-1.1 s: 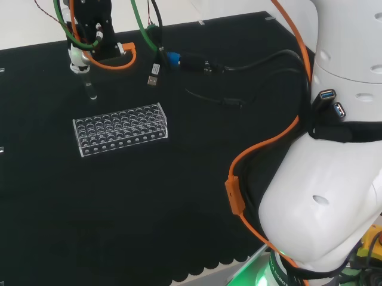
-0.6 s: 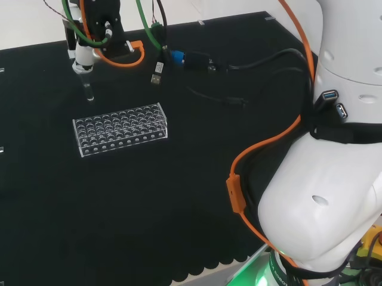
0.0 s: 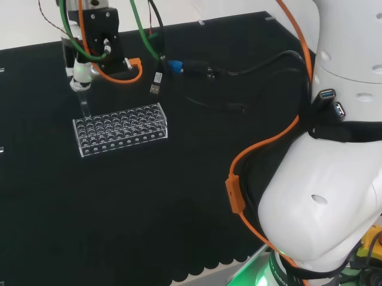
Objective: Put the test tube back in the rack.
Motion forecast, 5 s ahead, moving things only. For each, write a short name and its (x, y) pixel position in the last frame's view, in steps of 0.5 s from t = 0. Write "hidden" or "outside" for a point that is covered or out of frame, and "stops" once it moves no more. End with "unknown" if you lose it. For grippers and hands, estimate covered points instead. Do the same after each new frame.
clear test tube: (83, 101) (73, 108) (74, 109) (82, 113) (84, 115) (84, 116) (84, 116) (87, 114) (88, 114) (86, 116) (86, 117)
robot's hand: (81, 83) (72, 90) (73, 92) (81, 97) (83, 97) (83, 99) (82, 100) (86, 96) (88, 97) (83, 99) (85, 100)

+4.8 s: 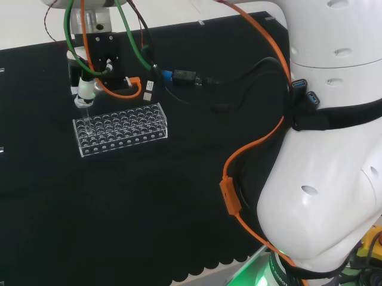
clear test tube: (86, 117) (87, 117) (88, 119) (89, 122) (87, 124) (87, 124) (90, 128) (91, 128) (91, 129) (91, 130) (90, 133)
robot's hand: (84, 100) (86, 100) (86, 102) (87, 108) (83, 111) (80, 111) (87, 111) (88, 111) (87, 114) (90, 115) (86, 121)

